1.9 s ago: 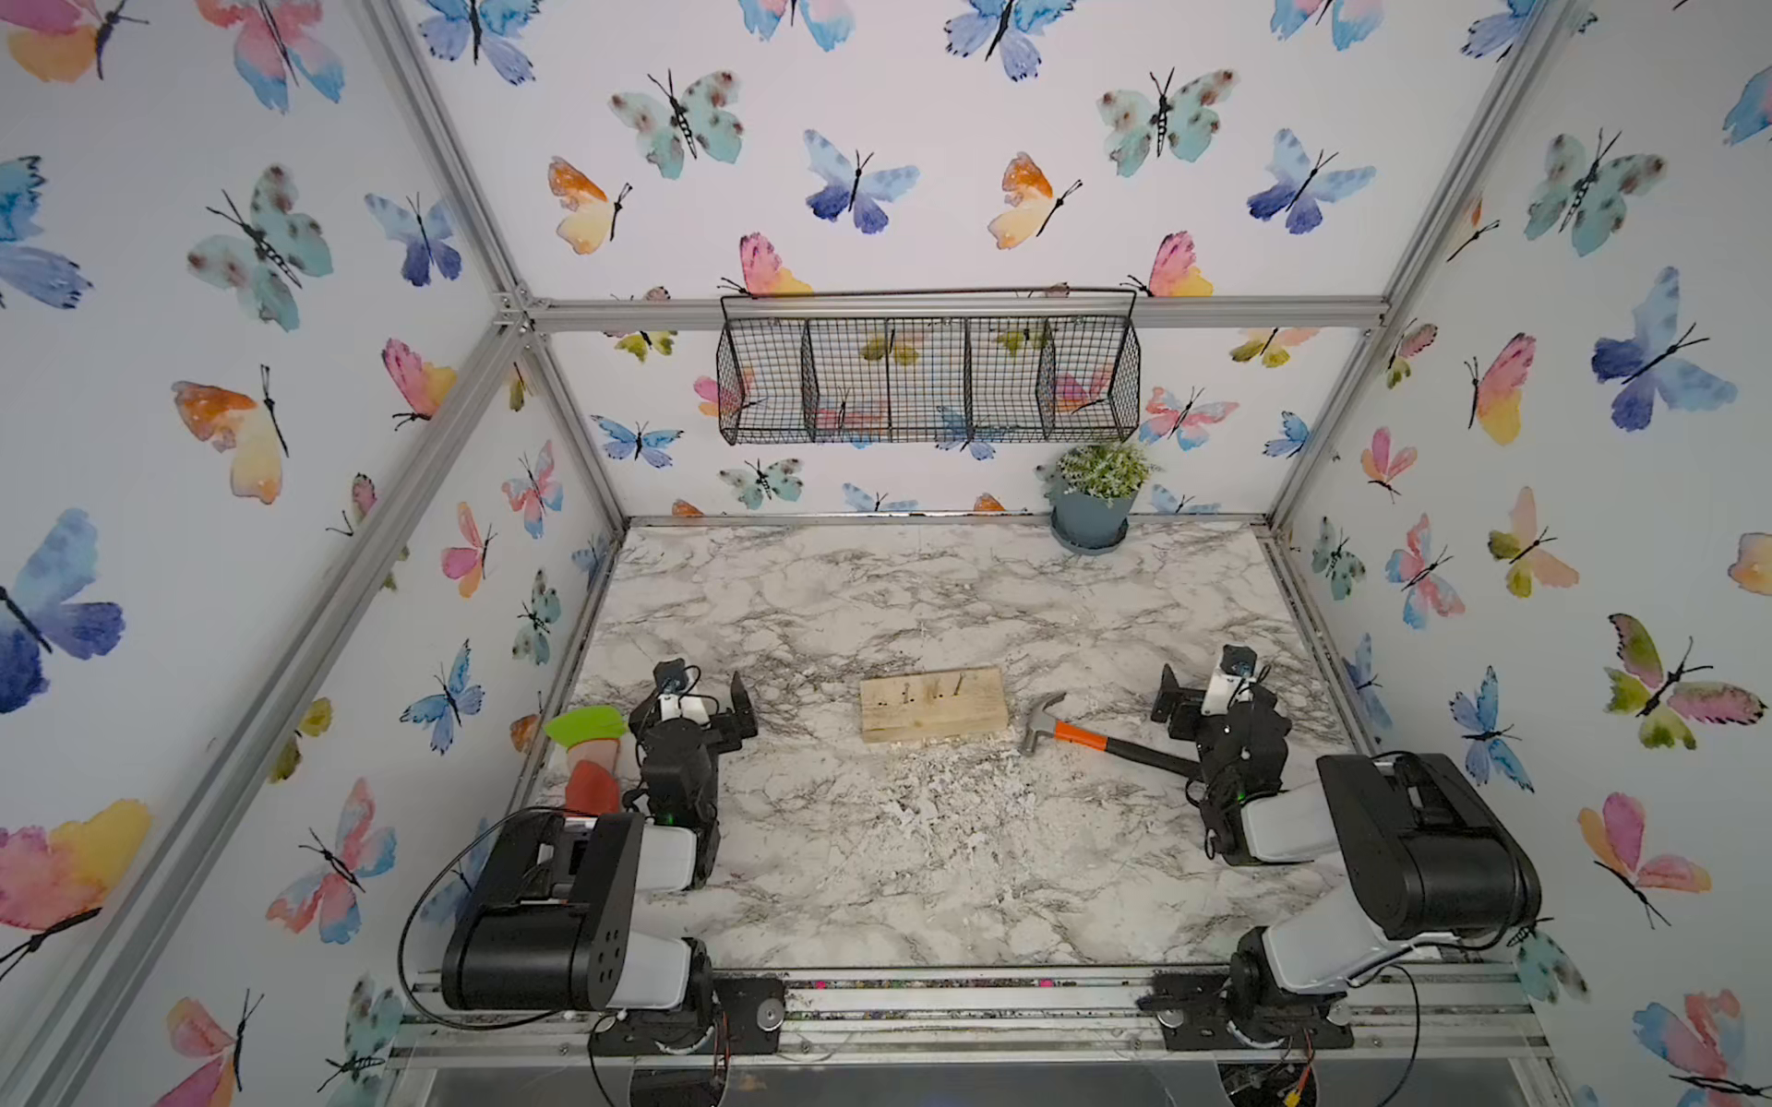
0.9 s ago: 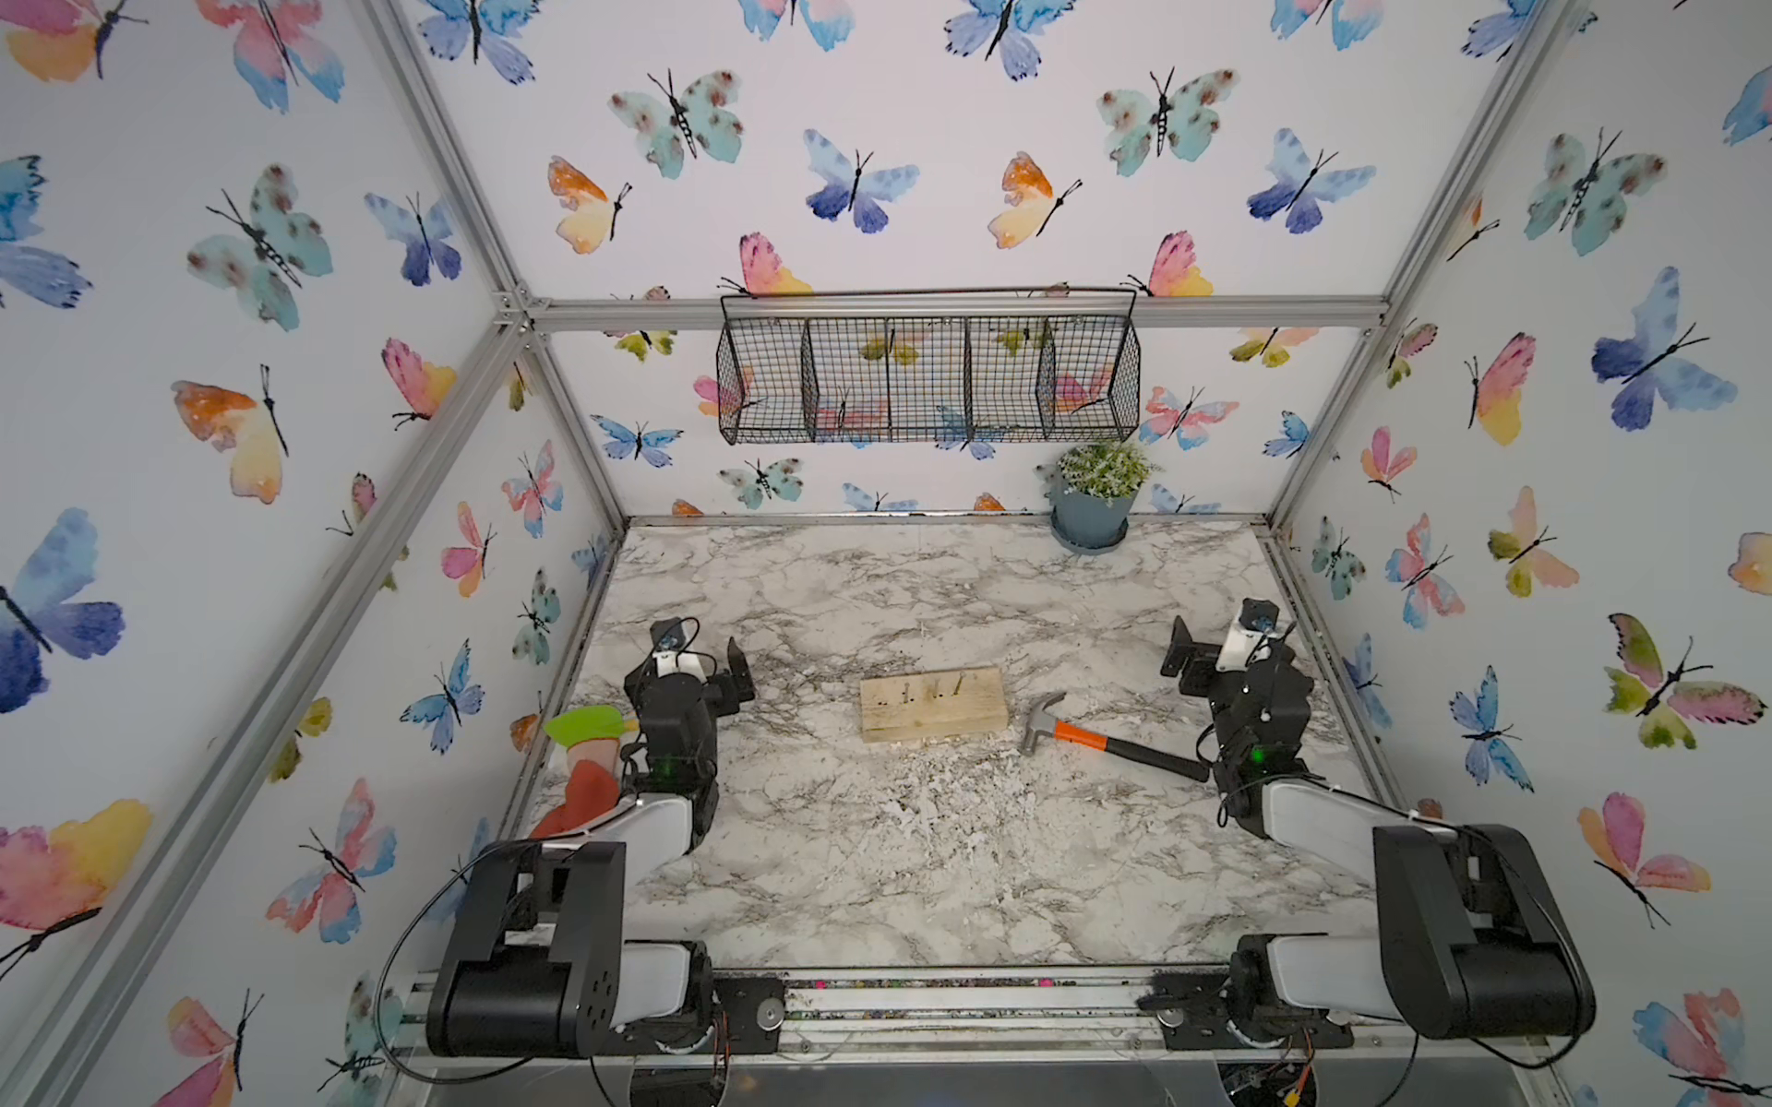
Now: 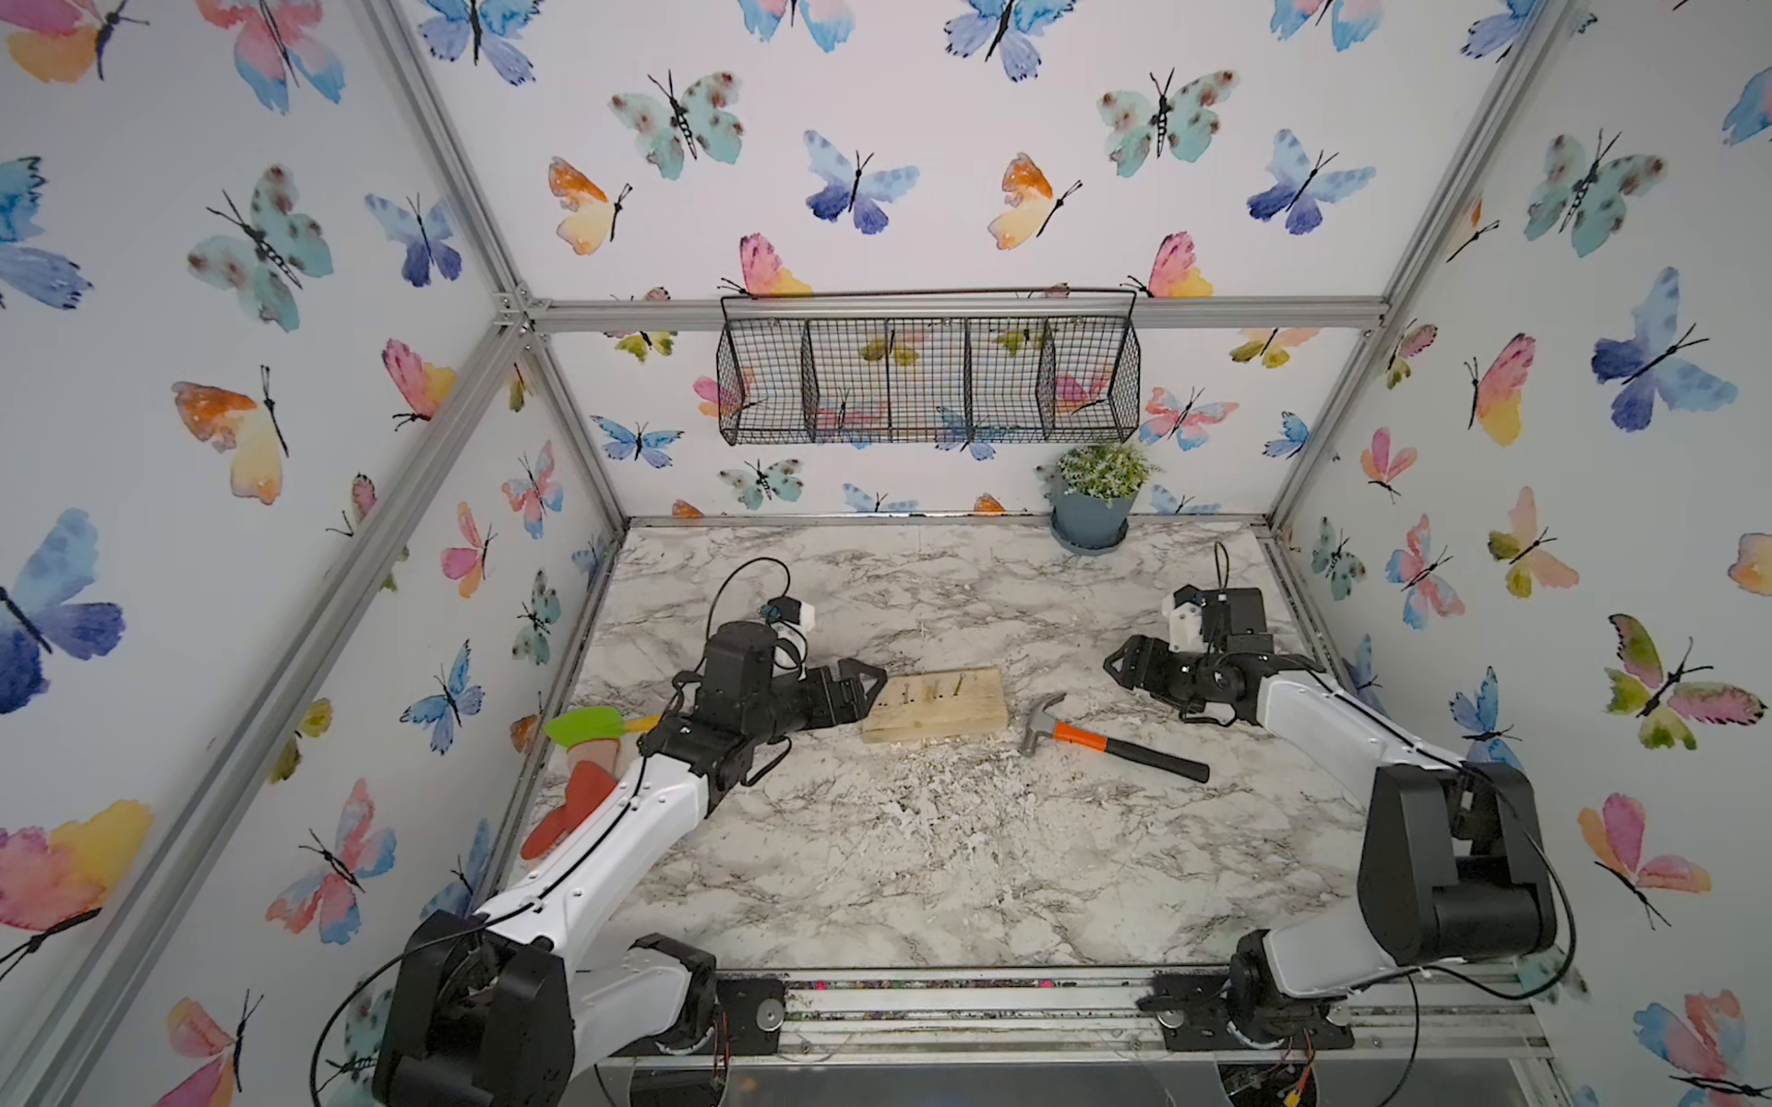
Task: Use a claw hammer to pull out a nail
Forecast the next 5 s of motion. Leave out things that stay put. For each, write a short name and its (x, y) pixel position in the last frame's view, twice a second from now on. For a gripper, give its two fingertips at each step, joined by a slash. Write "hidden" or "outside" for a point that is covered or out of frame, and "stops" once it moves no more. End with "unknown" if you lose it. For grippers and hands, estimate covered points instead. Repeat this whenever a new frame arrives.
claw hammer with orange and black handle: (1110, 744) (1110, 744) (1092, 771) (1072, 789) (1044, 801) (1051, 819) (1040, 813) stops
robot's left gripper: (828, 682)/(881, 673) (851, 714)/(907, 710) (850, 722)/(905, 715) (847, 728)/(903, 719) (843, 736)/(900, 726) (844, 736)/(900, 726) (867, 733)/(923, 729) (885, 721)/(943, 720) (910, 703)/(968, 701) (961, 726)/(1010, 725) (997, 725)/(1021, 722)
robot's right gripper: (1109, 657)/(1147, 673) (1072, 706)/(1111, 720) (1043, 740)/(1078, 745) (1024, 751)/(1045, 748) (1016, 756)/(1028, 754) (1021, 770)/(1033, 769) (1023, 763)/(1034, 764) (1010, 756)/(1019, 758) stops

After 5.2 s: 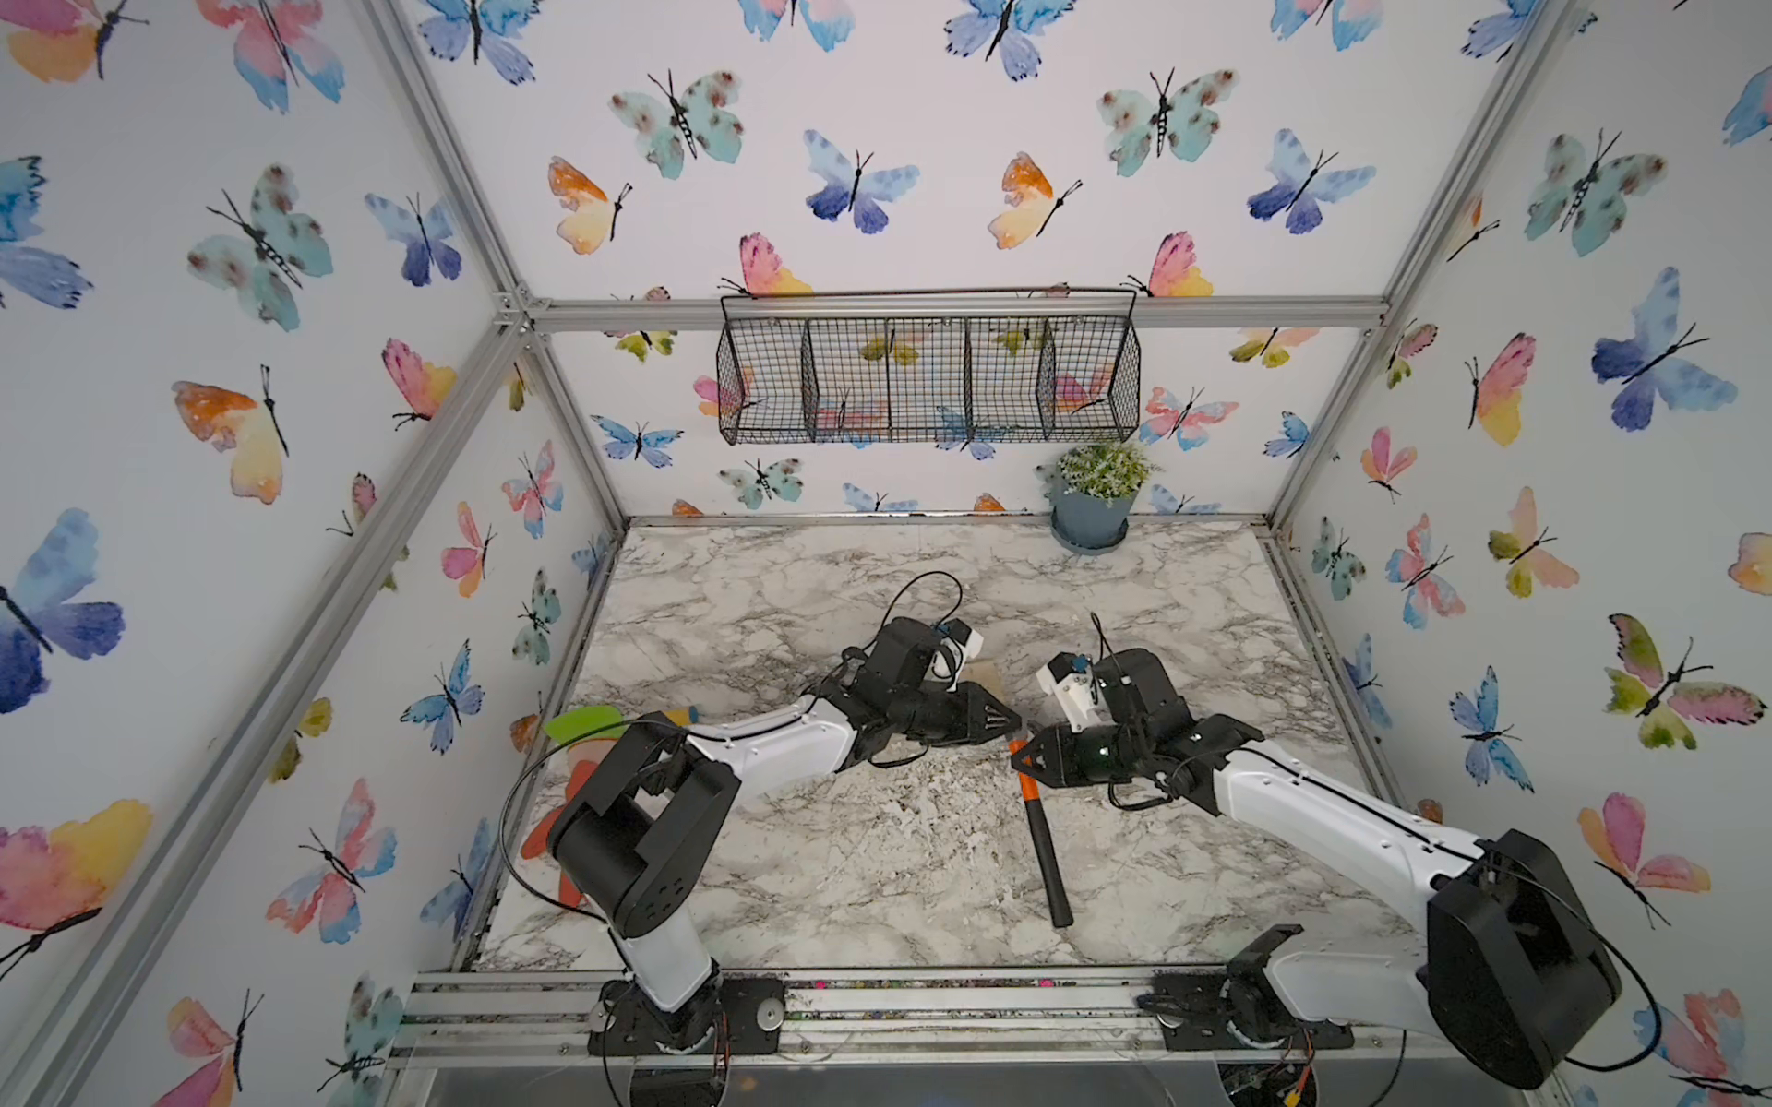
claw hammer with orange and black handle: (1036, 814) (1026, 794) (998, 746) (970, 712) (958, 695) (954, 673) (957, 654) (962, 639) (967, 625) (981, 611) (993, 603)
robot's left gripper: (1007, 726)/(1018, 724) (1007, 721)/(1017, 720) (948, 661)/(957, 658) (910, 636)/(916, 632) (893, 637)/(898, 632) (877, 613)/(881, 607) (870, 628)/(872, 622) (871, 624)/(872, 618) (882, 613)/(881, 609) (895, 602)/(894, 597) (904, 600)/(902, 596)
robot's right gripper: (1012, 757)/(1022, 757) (1008, 749)/(1030, 747) (1005, 717)/(1031, 712) (986, 727)/(1007, 720) (980, 702)/(993, 688) (949, 742)/(963, 733) (966, 693)/(987, 686) (977, 675)/(990, 668) (979, 651)/(987, 645) (1008, 620)/(1010, 613) (1024, 593)/(1023, 591)

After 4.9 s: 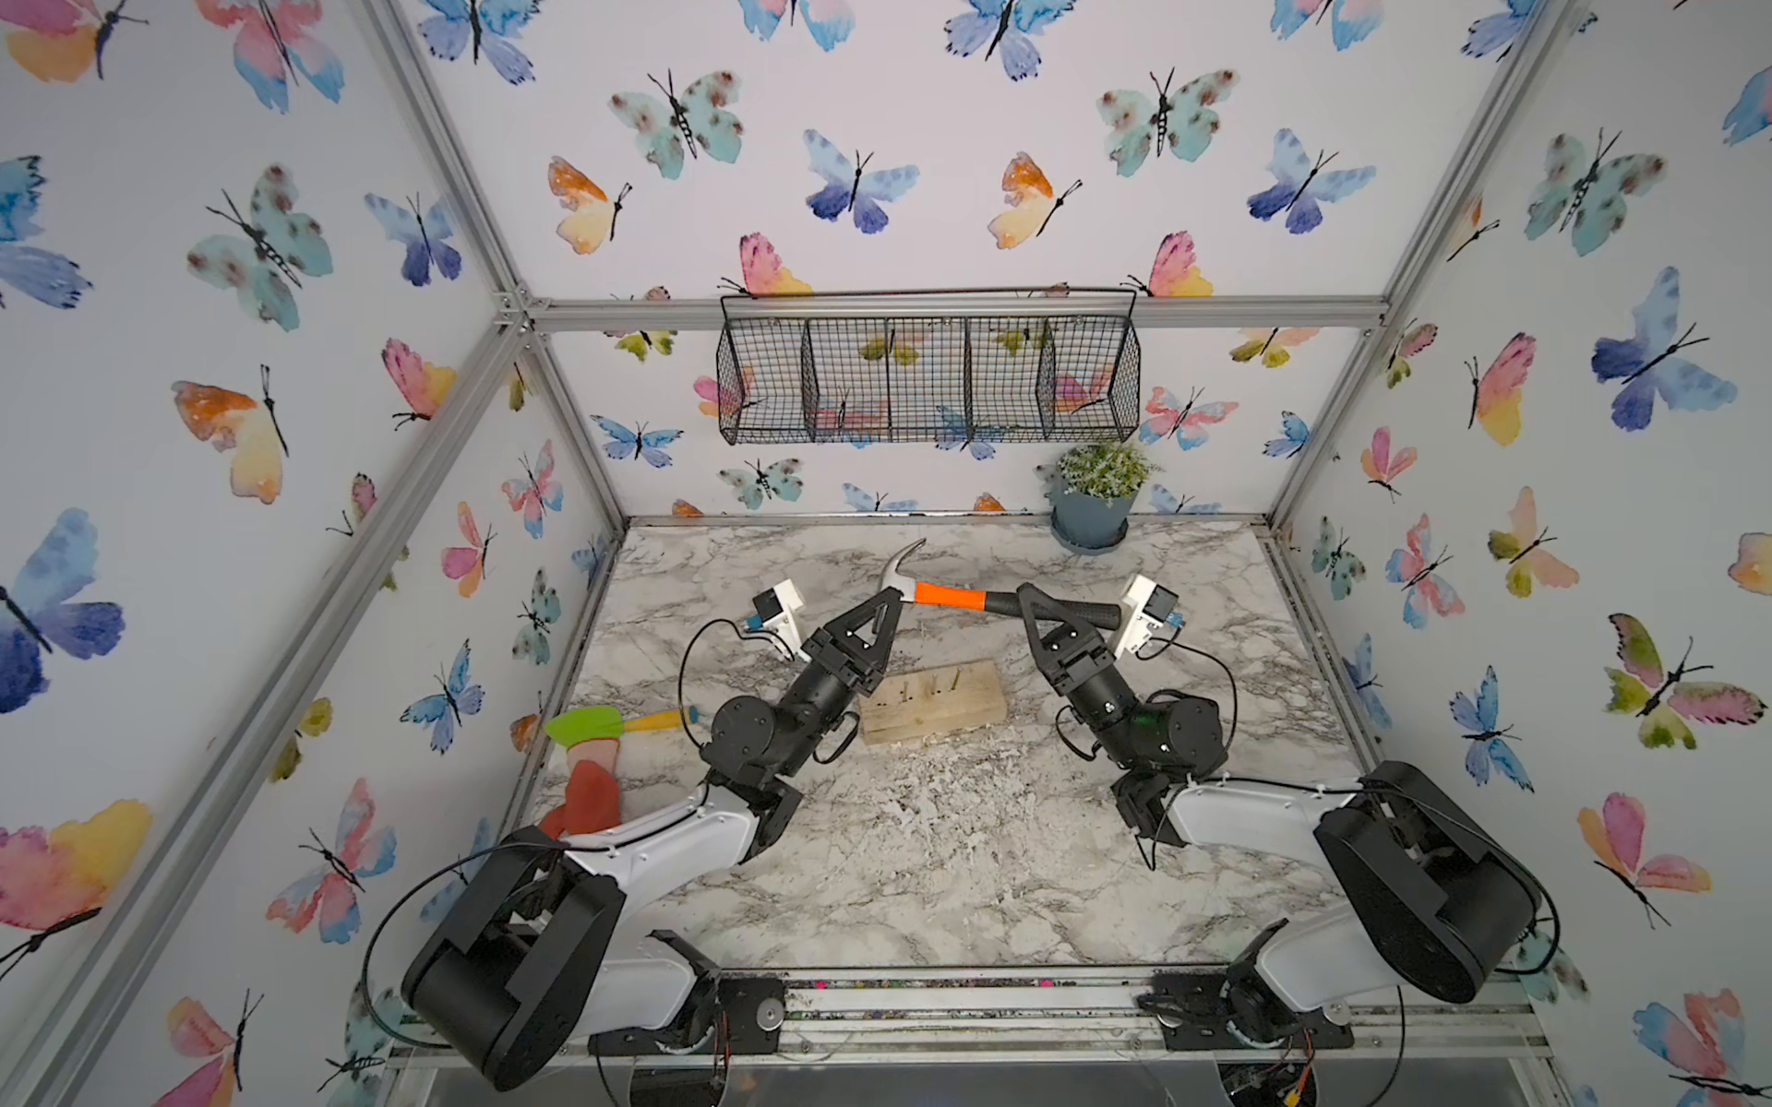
claw hammer with orange and black handle: (991, 601) (1000, 609) (1013, 595) (1007, 564) (982, 603) (986, 622) (988, 632) stops
robot's left gripper: (901, 600)/(899, 596) (914, 624)/(904, 608) (856, 658)/(854, 631) (810, 644)/(856, 612) (823, 672)/(873, 653) (847, 682)/(896, 672) (853, 686)/(902, 679) (856, 690)/(906, 683) (857, 698)/(905, 691) (861, 716)/(893, 710) (873, 716)/(893, 712)
robot's right gripper: (1021, 599)/(1018, 593) (1024, 592)/(1025, 591) (1027, 578)/(1035, 577) (992, 522)/(1005, 520) (966, 576)/(978, 573) (967, 598)/(978, 595) (977, 602)/(987, 599) (976, 626)/(986, 624) (968, 622)/(979, 620) (965, 606)/(975, 604) (971, 605)/(981, 603)

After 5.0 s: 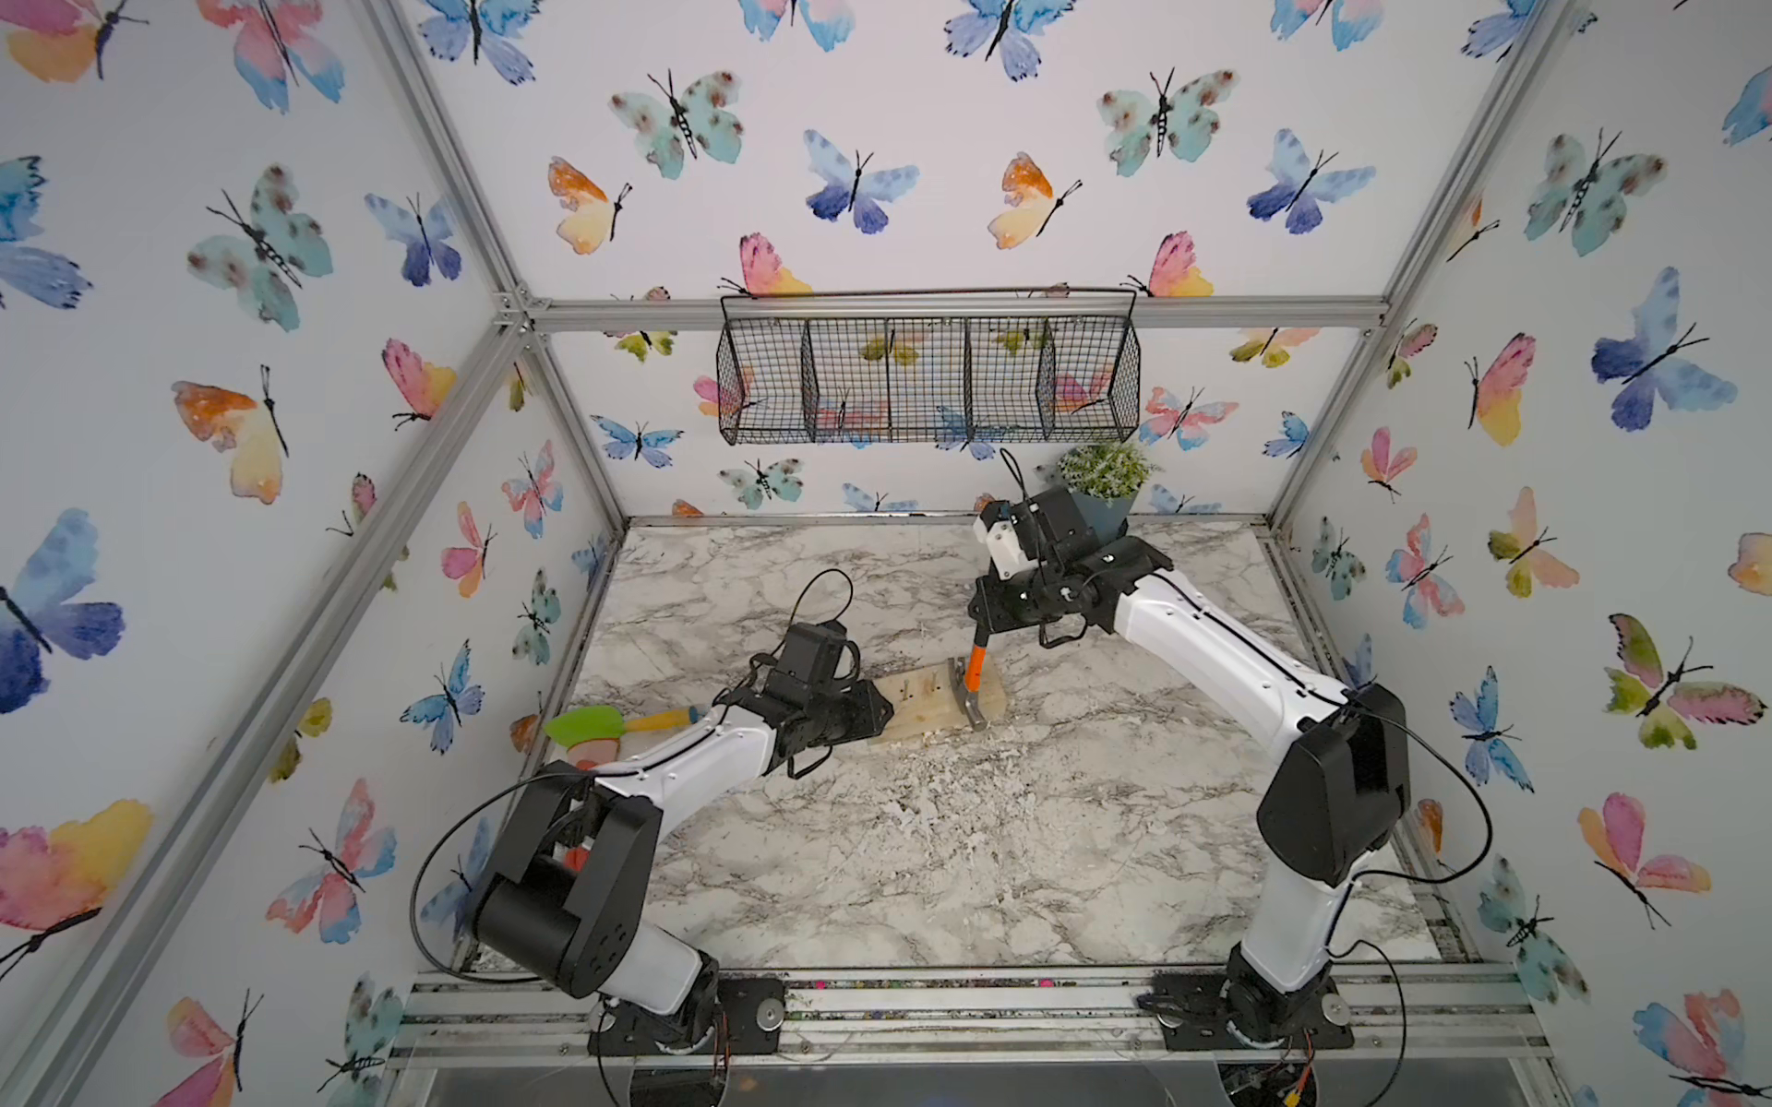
claw hammer with orange and black handle: (983, 637) (986, 645) (991, 661) (991, 661) (997, 675) (1002, 685) stops
robot's left gripper: (873, 716)/(893, 712) (876, 715)/(886, 712) (882, 708)/(885, 707) (882, 702)/(885, 702) (883, 701)/(886, 700) (884, 696)/(887, 696) stops
robot's right gripper: (971, 605)/(981, 603) (972, 618)/(982, 615) (970, 629)/(980, 625) (970, 625)/(980, 620) (977, 643)/(987, 637) stops

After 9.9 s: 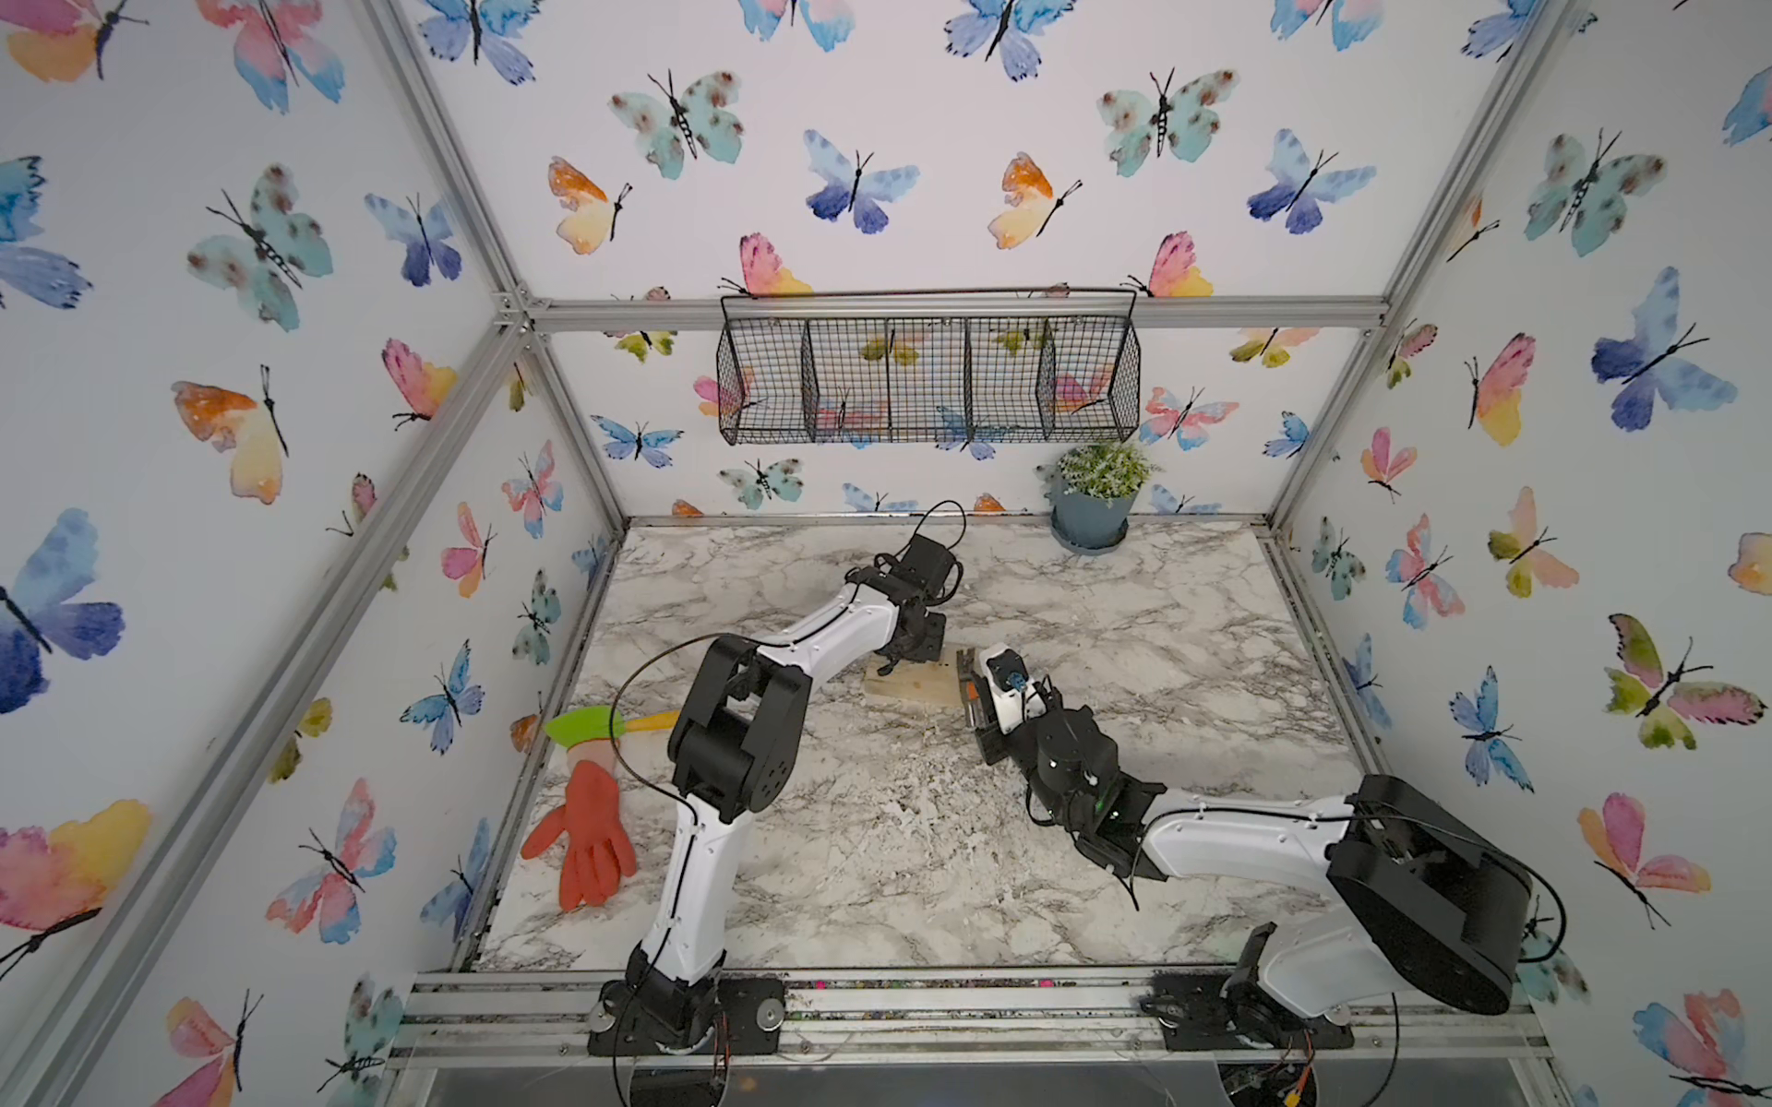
claw hammer with orange and black handle: (1000, 714) (1011, 714) (1039, 710) (1058, 702) (1065, 704) (1070, 691) (1076, 686) (1066, 697) stops
small metal nail: (963, 653) (969, 645) (1000, 655) (1017, 675) (1018, 695) (1014, 690) (1009, 686) (990, 700) (977, 703) stops
robot's left gripper: (900, 660)/(914, 663) (900, 660)/(914, 663) (899, 655)/(919, 658) (896, 651)/(932, 656) (886, 648)/(929, 654) (875, 670)/(919, 674) (889, 724)/(928, 727) (910, 729)/(938, 733) (920, 736)/(945, 736) (919, 730)/(939, 730) (930, 724)/(949, 723)
robot's right gripper: (973, 669)/(985, 663) (987, 668)/(999, 662) (1020, 664)/(1032, 659) (1046, 665)/(1058, 663) (1052, 673)/(1064, 671) (1067, 659)/(1078, 657) (1084, 654)/(1093, 655) (1070, 665)/(1076, 666) stops

